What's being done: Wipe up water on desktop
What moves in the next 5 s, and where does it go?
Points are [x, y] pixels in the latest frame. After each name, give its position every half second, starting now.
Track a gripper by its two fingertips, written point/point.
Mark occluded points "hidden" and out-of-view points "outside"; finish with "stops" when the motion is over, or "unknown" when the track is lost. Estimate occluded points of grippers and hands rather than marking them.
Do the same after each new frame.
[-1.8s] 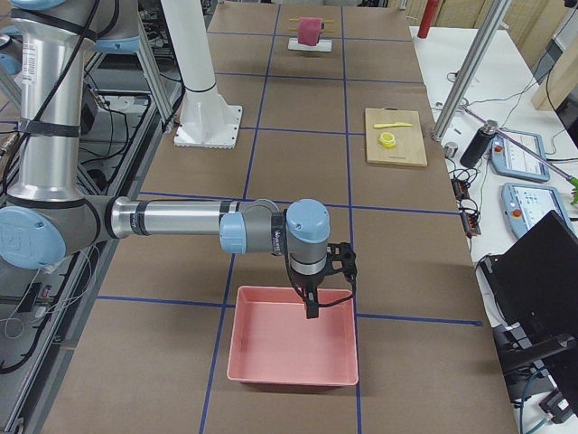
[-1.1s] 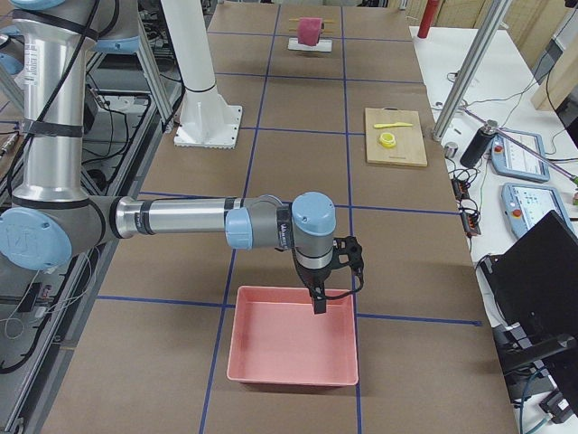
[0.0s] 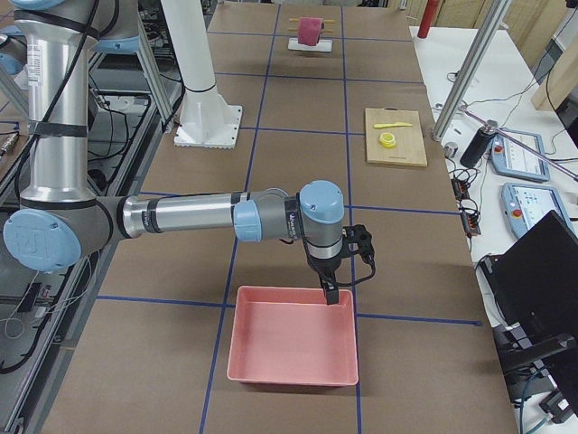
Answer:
robot's left gripper: outside/[321, 5] outside/[323, 5] [316, 4]/[315, 9] [310, 13]/[311, 17] [309, 19]/[308, 22] [310, 21]/[309, 23] stops

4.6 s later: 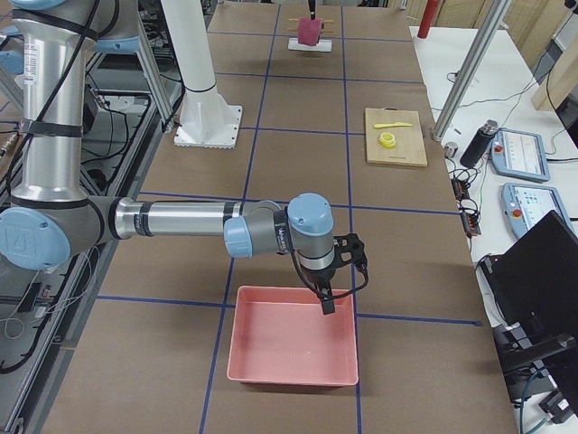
pink cloth: [310, 31] [310, 31] [310, 31] [310, 31] [311, 30] [311, 30] [319, 29] [327, 34] [331, 47] [330, 64] [327, 77]
robot's left gripper: [310, 25]/[310, 26] [310, 26]/[310, 26] [310, 26]/[310, 26] [310, 26]/[310, 26] [310, 26]/[310, 26] [310, 25]/[310, 25] [318, 23]/[318, 23] [329, 25]/[329, 25] [332, 37]/[332, 37] [331, 58]/[331, 58] [327, 71]/[327, 71]
robot's right gripper: [319, 278]/[327, 309] [319, 279]/[327, 309] [319, 278]/[328, 309] [319, 278]/[328, 309] [319, 278]/[328, 309] [320, 277]/[329, 308] [323, 271]/[332, 301] [327, 240]/[337, 269] [331, 199]/[336, 227] [330, 174]/[333, 201] [328, 146]/[328, 172]

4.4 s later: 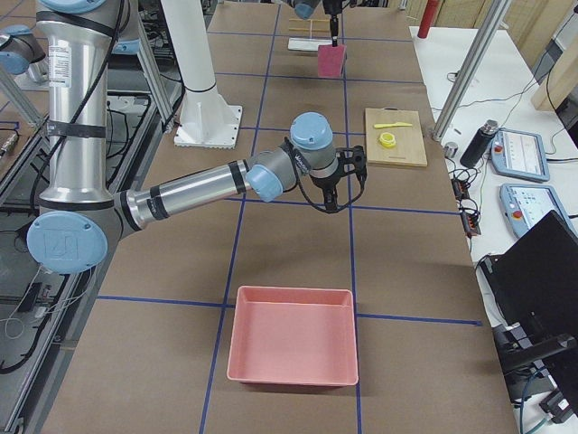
pink cloth: [331, 61] [328, 73] [326, 86] [324, 90] [321, 91] [319, 92] [317, 91] [314, 91] [312, 90] stops
robot's left gripper: [332, 52]/[332, 52] [328, 67]/[328, 67] [324, 78]/[325, 78] [323, 82]/[323, 82] [322, 83]/[322, 83] [319, 82]/[319, 82] [317, 80]/[317, 80] [316, 79]/[316, 79] [313, 80]/[313, 80] stops
robot's right gripper: [331, 180]/[335, 208] [328, 154]/[328, 181] [332, 127]/[330, 152] [331, 109]/[329, 133] [329, 97]/[325, 121] [326, 90]/[321, 114] [324, 86]/[319, 109] [327, 87]/[322, 109] [332, 88]/[326, 109] stops

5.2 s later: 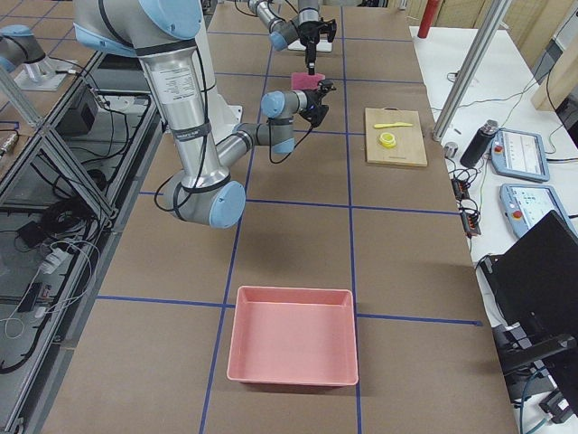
robot's right gripper: [335, 89]/[325, 107] [332, 89]/[322, 106] [331, 89]/[321, 106] [333, 93]/[325, 106] [342, 104]/[332, 120] [345, 112]/[335, 129] [345, 118]/[335, 133] [346, 118]/[338, 130] [341, 116]/[334, 127] [337, 105]/[329, 118] [335, 98]/[327, 110]

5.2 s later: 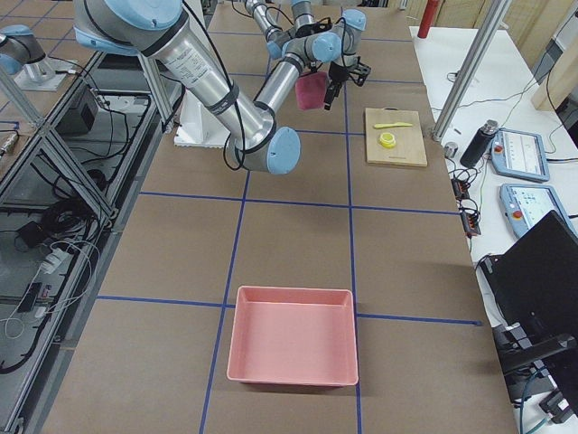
pink cloth: [311, 90] [311, 89] [309, 88] [309, 88] [308, 87] [309, 91] [310, 95] [312, 100] [314, 105] stops
robot's left gripper: [312, 77]/[312, 77] [313, 75]/[313, 75] [312, 74]/[312, 74] [312, 74]/[312, 74] [312, 74]/[312, 74] [312, 77]/[312, 67] [316, 77]/[315, 62] [332, 57]/[332, 47] [347, 25]/[345, 18] [349, 10]/[345, 6] outside
robot's right gripper: [334, 97]/[327, 110] [330, 96]/[324, 107] [326, 100]/[322, 105] [321, 101]/[321, 102] [321, 101]/[321, 102] [321, 101]/[321, 101] [323, 101]/[322, 102] [325, 104]/[324, 105] [328, 108]/[328, 108] stops

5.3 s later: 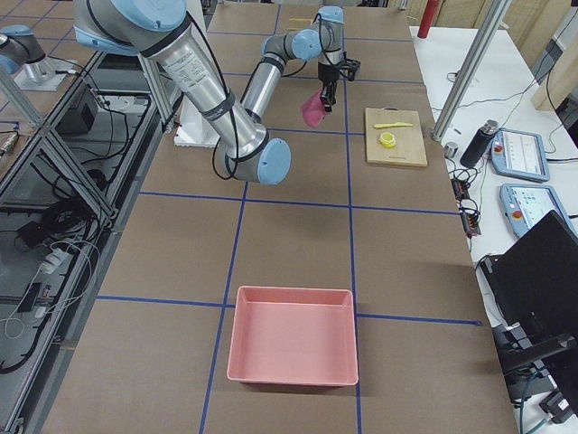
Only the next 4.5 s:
pink cloth: [313, 109] [315, 114] [313, 121] [311, 138] [321, 161] [334, 178] [331, 167] [327, 156] [325, 158] [326, 178]
robot's right gripper: [328, 112]/[328, 112] [329, 116]/[329, 116] [326, 119]/[326, 120] [324, 137]/[323, 137] [333, 158]/[333, 159] [355, 184]/[355, 185] [346, 163]/[346, 163] [342, 141]/[341, 142] [339, 169]/[339, 169] [343, 185]/[343, 185]

